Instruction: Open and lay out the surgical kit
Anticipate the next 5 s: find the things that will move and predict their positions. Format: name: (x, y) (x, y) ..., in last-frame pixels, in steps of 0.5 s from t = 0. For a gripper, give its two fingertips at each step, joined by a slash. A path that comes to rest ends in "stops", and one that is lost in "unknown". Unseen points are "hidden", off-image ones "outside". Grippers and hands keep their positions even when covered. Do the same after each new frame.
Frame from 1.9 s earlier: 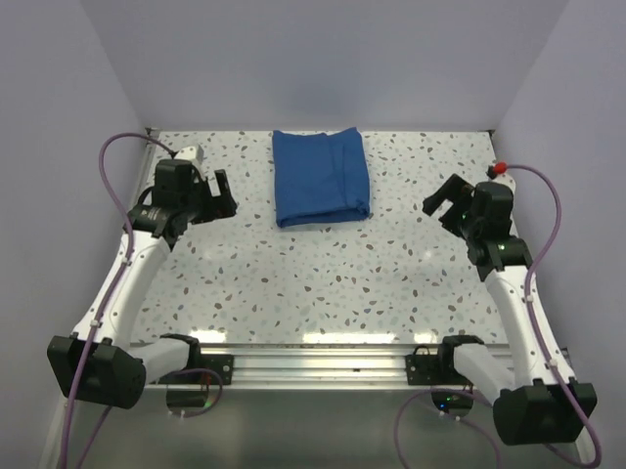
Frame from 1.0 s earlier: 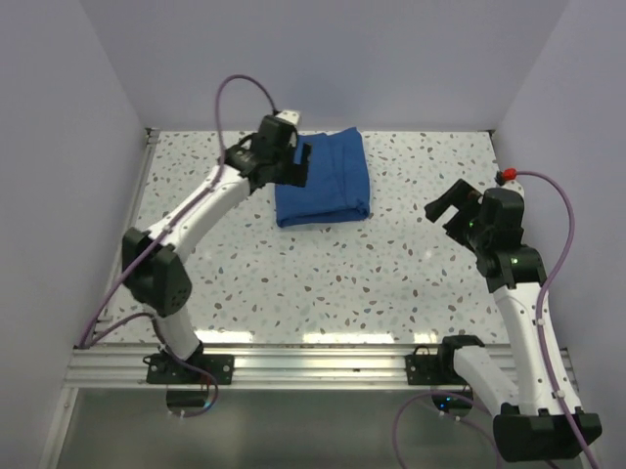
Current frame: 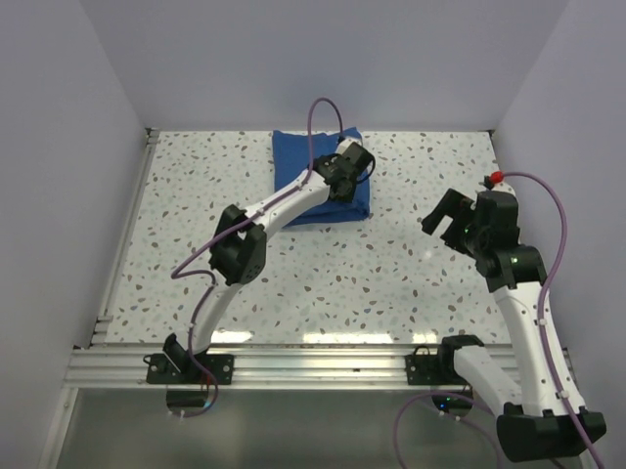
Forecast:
blue surgical drape: (321, 178) (313, 175) (277, 178) (276, 190) (276, 190) (276, 190) (316, 187) (324, 190) stops
robot's left gripper: (320, 190)/(339, 194) (316, 184)/(316, 184) (155, 191)/(190, 177) (172, 230)/(206, 218) (176, 228)/(209, 215) (177, 233)/(211, 220) (185, 222)/(218, 212) (216, 160)/(245, 157) (229, 174)/(254, 174) (250, 153)/(270, 156) (258, 167)/(271, 169)
robot's right gripper: (424, 221)/(456, 237) (420, 218)/(452, 234) (342, 159)/(373, 164) (289, 190)/(320, 185) (283, 209)/(309, 200) (307, 196)/(308, 196) (434, 176)/(447, 177) (405, 220)/(438, 222) (398, 208)/(433, 212) (399, 213)/(435, 217) (405, 216)/(441, 219)

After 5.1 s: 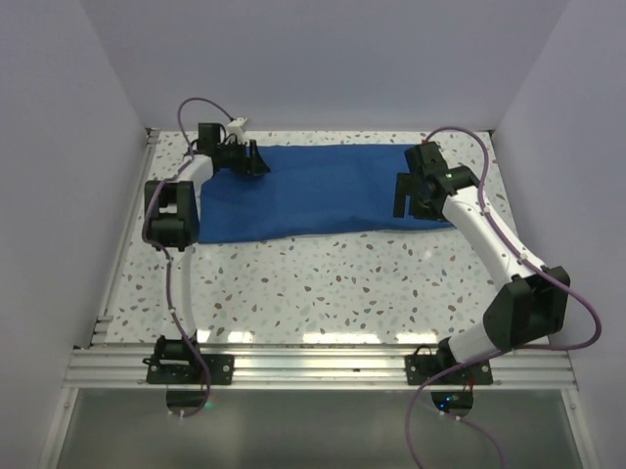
blue surgical drape: (324, 191) (324, 191) (326, 190) (322, 202) (318, 208) (314, 219) (312, 235) (312, 235) (312, 235) (312, 236) (319, 245)
steel instrument tray: hidden hidden hidden (319, 191) (318, 193) (315, 199) stops
flat steel scalpel handle: hidden hidden hidden (316, 196) (315, 199) (312, 205) stops
small steel scissors: hidden hidden hidden (326, 197) (324, 200) (321, 206) stops
robot's left gripper: (258, 169)/(269, 170) (262, 171)/(262, 171) (266, 148)/(266, 148) (301, 273)/(301, 273) (281, 296)/(281, 296) (269, 301)/(269, 301) (244, 318)/(278, 322) (272, 283)/(305, 290) (267, 284)/(299, 294) (267, 286)/(298, 297) (276, 284)/(306, 295)
robot's right gripper: (404, 216)/(441, 219) (404, 218)/(441, 220) (399, 210)/(434, 212) (380, 189)/(414, 195) (343, 172)/(377, 178) (385, 218)/(421, 227) (394, 273)/(429, 286) (397, 263)/(424, 284) (402, 253)/(406, 258) (412, 257)/(412, 257) (431, 296)/(431, 297)

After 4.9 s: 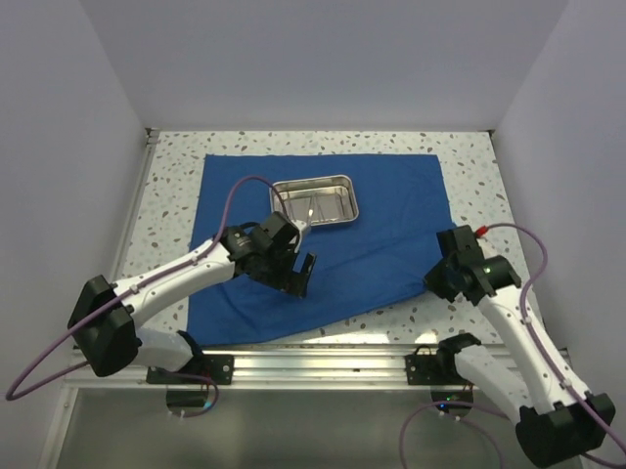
blue surgical drape: (317, 243) (328, 252) (328, 252) (328, 252) (328, 252) (327, 240) (327, 229) stops
steel instrument tray: (314, 202) (315, 202) (315, 202) (315, 202) (315, 202) (315, 192) (313, 182) stops
flat steel scalpel handle: (311, 208) (312, 209) (312, 209) (312, 209) (312, 209) (312, 199) (310, 188) stops
thin steel tweezers: (291, 209) hidden (292, 210) (292, 210) (292, 210) (292, 199) (291, 189) stops
steel ring-handled forceps: (309, 210) hidden (310, 211) (310, 211) (310, 211) (310, 200) (308, 190) stops
small steel scissors: (320, 209) (321, 209) (321, 209) (321, 209) (321, 209) (321, 199) (319, 189) stops
robot's left gripper: (274, 283)/(304, 295) (280, 240)/(311, 250) (198, 199)/(228, 190) (189, 188)/(215, 179) (206, 185)/(223, 179) (220, 174)/(220, 174) (211, 163)/(224, 157) (193, 148)/(218, 138) (291, 147)/(313, 147) (309, 167)/(321, 167) (311, 182)/(319, 182)
robot's right gripper: (427, 285)/(427, 285) (430, 269)/(459, 297) (402, 192)/(433, 206) (438, 175)/(465, 189) (425, 171)/(445, 182) (432, 175)/(432, 175) (423, 156)/(428, 160) (426, 160)/(450, 177) (425, 202)/(455, 220) (436, 229)/(469, 248) (442, 244)/(478, 262)

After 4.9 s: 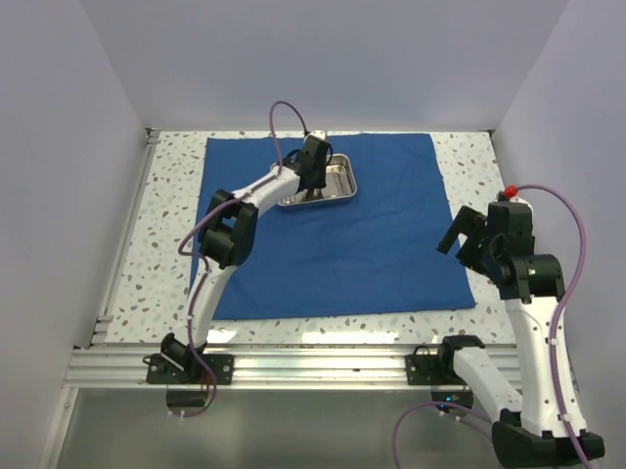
flat steel scalpel handle: (310, 187) (310, 187) (307, 190) (290, 196) (273, 202) (253, 235) (252, 266) (254, 275) stops
robot's left gripper: (312, 182)/(320, 182) (312, 180)/(313, 180) (310, 176)/(310, 176) (304, 147)/(304, 147) (298, 172)/(298, 172) (257, 214)/(257, 214) (255, 257)/(255, 257) (243, 245)/(275, 240) (242, 209)/(276, 204) (274, 154)/(305, 152) (287, 179)/(308, 179)
robot's right gripper: (442, 243)/(477, 261) (442, 246)/(478, 263) (438, 243)/(474, 260) (435, 236)/(470, 252) (429, 226)/(463, 241) (401, 188)/(434, 201) (385, 160)/(418, 170) (353, 137)/(387, 141) (325, 158)/(347, 158) (330, 178)/(362, 178) (383, 162)/(423, 165)

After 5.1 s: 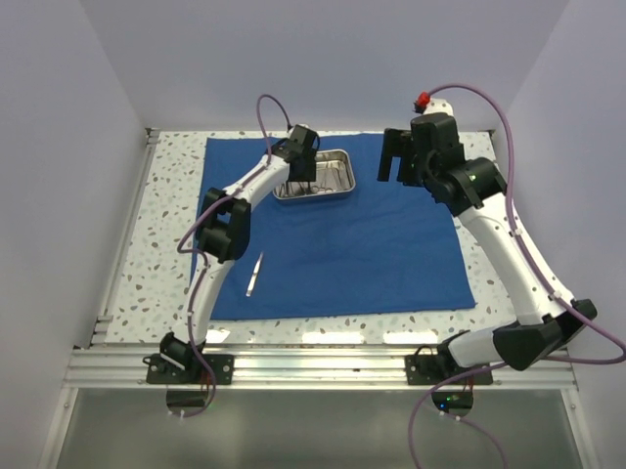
thin steel tweezers: (290, 182) (290, 182) (291, 183) (287, 171) (274, 179) (258, 245) (268, 270) (272, 274) stops
robot's left gripper: (288, 179)/(308, 179) (294, 178)/(300, 178) (296, 177)/(296, 177) (293, 167)/(293, 167) (279, 155)/(279, 155) (258, 238)/(258, 238) (262, 261)/(269, 261) (253, 221)/(285, 225) (266, 144)/(290, 146) (281, 156)/(301, 158) (295, 171)/(310, 173)
robot's right gripper: (383, 167)/(423, 169) (385, 185)/(424, 185) (388, 189)/(428, 189) (388, 189)/(428, 190) (386, 188)/(425, 188) (375, 185)/(413, 186) (377, 193)/(415, 193) (381, 192)/(419, 191) (390, 198)/(430, 198) (392, 206)/(431, 204) (389, 206)/(428, 204)

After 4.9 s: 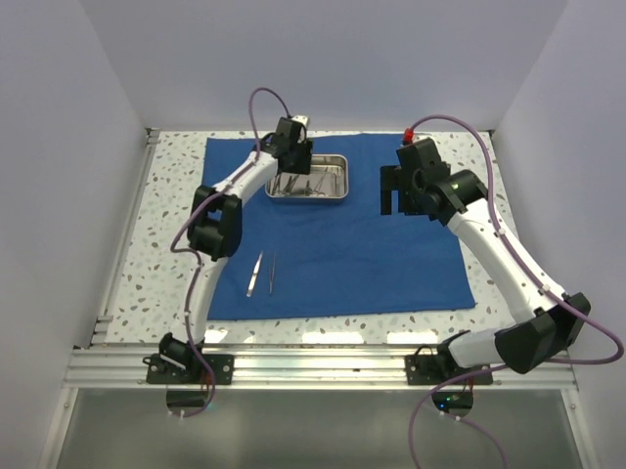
steel ring-handled forceps: (291, 183) (294, 182) (294, 182) (293, 174) (291, 158) (296, 171) (311, 230) (324, 276) (327, 286) stops
robot's left gripper: (292, 168)/(308, 170) (300, 163)/(314, 165) (301, 164)/(305, 165) (299, 163)/(299, 163) (294, 137)/(294, 137) (287, 124)/(287, 124) (311, 224)/(311, 224) (324, 251)/(324, 251) (312, 257)/(340, 256) (322, 154)/(351, 154) (306, 158)/(327, 162)
robot's right gripper: (389, 206)/(428, 204) (390, 208)/(428, 206) (388, 211)/(427, 208) (387, 211)/(425, 209) (388, 208)/(426, 207) (388, 205)/(427, 204) (390, 205)/(429, 205) (395, 215)/(434, 215) (396, 217)/(435, 216) (399, 216)/(439, 215) (405, 217)/(445, 217)

